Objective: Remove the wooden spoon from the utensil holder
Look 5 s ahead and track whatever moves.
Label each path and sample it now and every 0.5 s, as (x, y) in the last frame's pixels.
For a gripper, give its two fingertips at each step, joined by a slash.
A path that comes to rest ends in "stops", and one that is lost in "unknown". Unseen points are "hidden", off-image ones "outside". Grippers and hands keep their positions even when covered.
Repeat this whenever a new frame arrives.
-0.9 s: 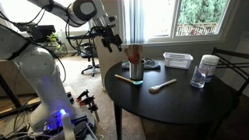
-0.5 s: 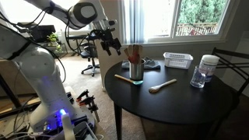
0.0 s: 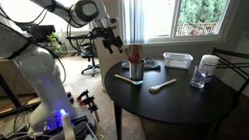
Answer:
wooden spoon: (134, 61) (134, 61) (134, 61) (134, 61) (134, 61) (134, 61) (134, 61) (134, 61) (135, 61) (136, 58) (135, 55)
gripper: (121, 53)/(112, 54) (127, 55)/(119, 55) (134, 54)/(125, 53) (138, 51)/(129, 50) (136, 45)/(127, 44) (134, 46)/(126, 46) (137, 48)/(128, 48) (136, 49)/(129, 48) (134, 49)/(132, 49) (132, 49)/(131, 49) (132, 45)/(131, 45)

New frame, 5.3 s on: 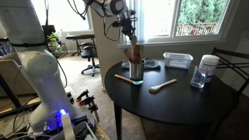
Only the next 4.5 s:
wooden spoon: (135, 52) (130, 43) (125, 34) (134, 44) (142, 53) (146, 62) (147, 69) (147, 75) (145, 79) (144, 84)
gripper: (131, 40)/(131, 40) (129, 30)/(129, 30) (117, 20)/(117, 20) (111, 23)/(111, 24) (134, 39)/(134, 39) (145, 46)/(145, 46) (148, 55)/(148, 55) (152, 61)/(151, 61) (155, 62)/(151, 60) (157, 62)/(150, 57)

